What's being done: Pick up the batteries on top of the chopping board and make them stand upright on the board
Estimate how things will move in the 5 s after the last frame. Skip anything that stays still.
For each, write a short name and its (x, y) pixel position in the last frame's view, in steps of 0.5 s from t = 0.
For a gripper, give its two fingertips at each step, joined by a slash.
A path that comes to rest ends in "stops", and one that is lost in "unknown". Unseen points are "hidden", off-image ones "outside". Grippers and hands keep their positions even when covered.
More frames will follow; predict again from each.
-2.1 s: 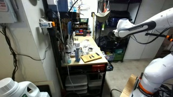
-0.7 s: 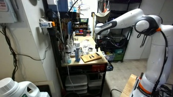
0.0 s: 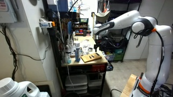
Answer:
gripper: (100, 50)/(96, 52) (98, 51)/(95, 53) (97, 52)/(93, 53) (96, 53)/(93, 54) (95, 54)/(92, 55) (95, 54)/(92, 55) (94, 54)/(92, 55) (94, 54)/(92, 55) stops

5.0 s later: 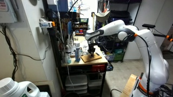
small black battery: (93, 56) (93, 56) (92, 53) (94, 52) (96, 52) (96, 52) (95, 52) hidden hidden hidden hidden
gripper: (93, 55)/(92, 56) (93, 55)/(92, 56) (92, 53)/(91, 53) (94, 51)/(94, 52) (96, 51)/(95, 51) stops

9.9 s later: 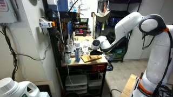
small black battery: (90, 57) (90, 57) (90, 57) (90, 57) (90, 57) (90, 57) (90, 57) (90, 57) (91, 56) (92, 54) (93, 54)
gripper: (96, 49)/(90, 49) (96, 53)/(90, 54) (95, 53)/(89, 54) (94, 54)/(88, 54) (94, 54)/(88, 55) (93, 55)/(88, 55) (92, 56)/(88, 57) (90, 56)/(89, 56) (91, 55)/(90, 55) (92, 53)/(91, 53) (93, 53)/(92, 53)

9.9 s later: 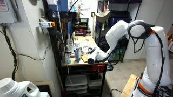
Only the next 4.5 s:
gripper: (93, 51)/(92, 51) (93, 51)/(92, 51) (93, 51)/(92, 51) (93, 50)/(92, 50) (93, 49)/(92, 49) (94, 50)/(93, 50) (96, 52)/(94, 52) (96, 52)/(95, 52) (98, 54)/(96, 54) (97, 53)/(95, 53)

